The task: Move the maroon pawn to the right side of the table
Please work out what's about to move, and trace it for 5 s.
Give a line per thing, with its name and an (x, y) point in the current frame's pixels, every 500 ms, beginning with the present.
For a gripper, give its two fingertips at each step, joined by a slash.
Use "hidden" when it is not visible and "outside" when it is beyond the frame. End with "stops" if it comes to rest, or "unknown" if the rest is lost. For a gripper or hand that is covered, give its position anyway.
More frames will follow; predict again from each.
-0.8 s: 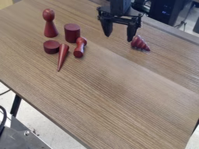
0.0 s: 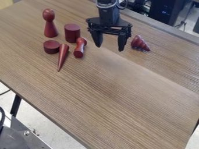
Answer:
maroon mushroom-headed pawn: (80, 47) (80, 47) (80, 47) (80, 47) (80, 47) (80, 47) (81, 47) (82, 48) (91, 44) (113, 39) (141, 51)
black two-finger gripper: (99, 47)/(120, 51) (95, 46)/(116, 51) (89, 46)/(111, 50) (83, 45)/(105, 49) (77, 44)/(99, 48) (74, 46)/(96, 48) (73, 50)/(95, 52) (75, 51)/(91, 52) (86, 47)/(97, 48) (108, 41)/(118, 44) (136, 53)/(146, 56)

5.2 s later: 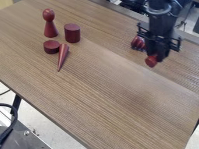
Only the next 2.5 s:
maroon mushroom-headed pawn: (155, 57) (161, 63) (160, 75) (156, 75) (153, 74) (149, 74)
black two-finger gripper: (150, 58)/(160, 62) (157, 64)/(166, 68) (154, 75)/(163, 80) (147, 67)/(161, 74) (141, 59)/(158, 68) (134, 52)/(156, 63)

